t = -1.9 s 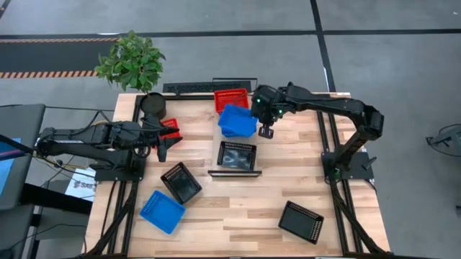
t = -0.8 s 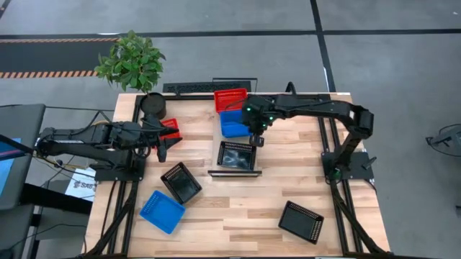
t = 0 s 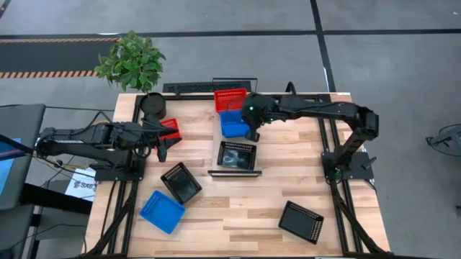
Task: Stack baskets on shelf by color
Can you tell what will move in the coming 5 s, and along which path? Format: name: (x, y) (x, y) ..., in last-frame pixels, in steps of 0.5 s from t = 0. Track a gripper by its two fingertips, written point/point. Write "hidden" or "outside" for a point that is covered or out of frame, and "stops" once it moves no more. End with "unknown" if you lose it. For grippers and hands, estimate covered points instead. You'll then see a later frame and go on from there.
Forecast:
red plastic basket: (165, 134) (165, 134) (165, 134) (165, 134) (165, 134) (165, 134) (165, 134) (165, 138) (171, 138) (181, 137) (187, 142)
robot's left gripper: (178, 131)/(181, 138) (178, 132)/(181, 138) (177, 132)/(180, 139) (176, 133)/(179, 139) (171, 132)/(176, 138) (169, 137)/(175, 143) (168, 139)/(174, 146) (173, 146)/(173, 147) (181, 146)/(181, 146) (190, 148)/(190, 148) (194, 154)/(194, 154)
robot's right gripper: (244, 122)/(244, 122) (244, 126)/(244, 126) (257, 110)/(257, 109) (254, 127)/(254, 126) (243, 120)/(243, 119) (242, 133)/(242, 133) (242, 142)/(242, 142) (242, 147)/(242, 147) (241, 145)/(241, 144) (222, 156)/(221, 150) (207, 158)/(204, 149)

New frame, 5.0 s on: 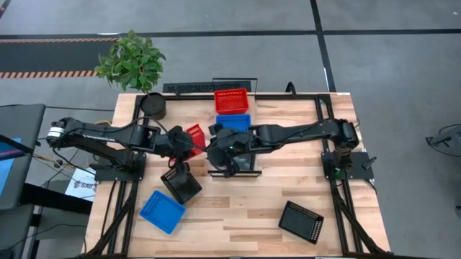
red plastic basket: (187, 142) (194, 147) (196, 157) (198, 160) (199, 162) (200, 158) (203, 148) (204, 151) (205, 160) (207, 161) (209, 157)
robot's left gripper: (194, 154)/(194, 154) (198, 159)/(198, 159) (197, 169)/(197, 169) (196, 173)/(196, 173) (195, 176)/(195, 176) (196, 174)/(196, 174) (194, 160)/(191, 167) (182, 132)/(180, 145) (189, 133)/(190, 139) (197, 148)/(199, 152) (198, 147)/(199, 147)
robot's right gripper: (207, 158)/(204, 149) (204, 162)/(200, 152) (206, 164)/(201, 155) (208, 169)/(202, 161) (210, 169)/(205, 161) (209, 167)/(207, 165) (209, 162)/(209, 162) (219, 168)/(219, 167) (221, 177)/(221, 176) (222, 178)/(222, 178) (222, 175)/(221, 174)

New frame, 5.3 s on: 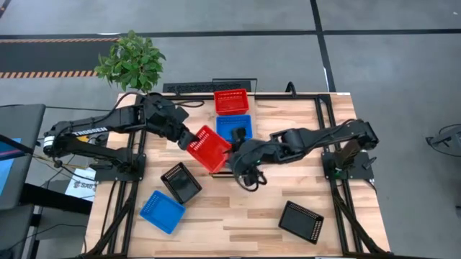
red plastic basket: (210, 149) (216, 132) (221, 128) (225, 126) (227, 119) (229, 111) (230, 105) stops
robot's left gripper: (198, 139)/(198, 139) (202, 124)/(202, 124) (211, 123)/(211, 123) (213, 121)/(213, 121) (214, 120)/(214, 120) (213, 121)/(215, 123) (186, 108)/(188, 115) (175, 108)/(176, 115) stops
robot's right gripper: (226, 162)/(224, 154) (222, 163)/(219, 148) (221, 156)/(220, 142) (227, 147)/(227, 135) (233, 141)/(233, 136) (236, 133)/(236, 133) (240, 113)/(240, 113) (240, 108)/(240, 107) (238, 105)/(238, 105) stops

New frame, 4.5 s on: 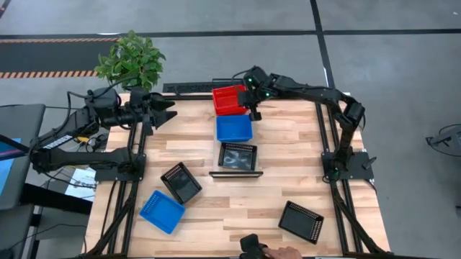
blue plastic basket: (162, 212) (162, 212) (162, 212) (162, 212) (162, 212) (161, 212) (158, 209) (161, 195) (183, 168) (211, 144) (213, 140)
robot's left gripper: (174, 103)/(177, 112) (174, 104)/(177, 112) (171, 129)/(177, 137) (161, 174)/(165, 182) (155, 196)/(154, 209) (150, 215)/(147, 228) (147, 215)/(146, 222) (151, 222)/(151, 222) (175, 182)/(175, 182) (204, 158)/(204, 158) (207, 157)/(207, 157)
robot's right gripper: (238, 107)/(238, 106) (239, 108)/(238, 104) (240, 107)/(240, 98) (244, 135)/(242, 126) (245, 147)/(243, 138) (246, 150)/(244, 141) (246, 149)/(244, 140) (245, 153)/(243, 144) (238, 179)/(233, 168) (229, 177)/(226, 166) (222, 165)/(219, 156)

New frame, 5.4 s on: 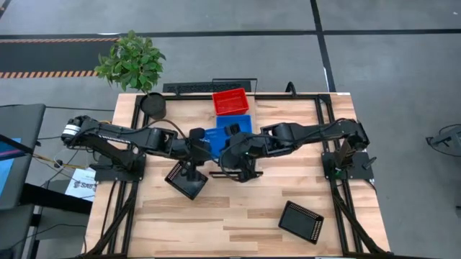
blue plastic basket: (216, 142) (220, 143) (221, 143) (220, 139) (227, 116) (232, 110) (232, 117) (232, 119) (232, 120) (231, 125) (230, 128)
robot's left gripper: (211, 158)/(211, 158) (216, 159)/(216, 159) (219, 158)/(219, 158) (218, 150)/(218, 157) (186, 128)/(188, 145) (167, 125)/(167, 142) (170, 126)/(170, 143) stops
robot's right gripper: (222, 160)/(220, 150) (229, 158)/(227, 150) (231, 154)/(230, 152) (230, 152)/(230, 152) (234, 125)/(234, 124) (241, 123)/(241, 123) (238, 128)/(238, 128) (238, 131)/(238, 130) (238, 130)/(238, 129) (237, 135)/(237, 134) (237, 138)/(237, 137)

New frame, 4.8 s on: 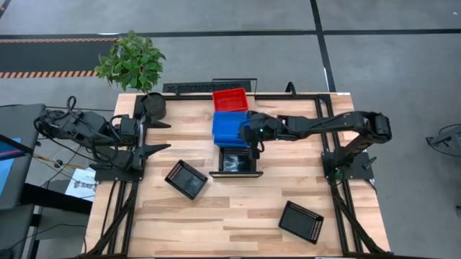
black plastic basket: (301, 222) (301, 222) (301, 222) (301, 222) (301, 222) (301, 222) (301, 222) (301, 222) (306, 213) stops
robot's left gripper: (171, 127)/(171, 144) (173, 129)/(173, 146) (174, 130)/(174, 147) (174, 130)/(174, 147) (174, 130)/(174, 147) (175, 136)/(173, 152) stops
robot's right gripper: (237, 136)/(237, 135) (238, 136)/(238, 135) (237, 140)/(237, 138) (238, 140)/(238, 138) (237, 141)/(237, 133) (270, 177)/(272, 169) (283, 229)/(287, 221) (291, 245)/(297, 235) (294, 243)/(300, 233) (301, 234)/(307, 223) (303, 225)/(308, 216)

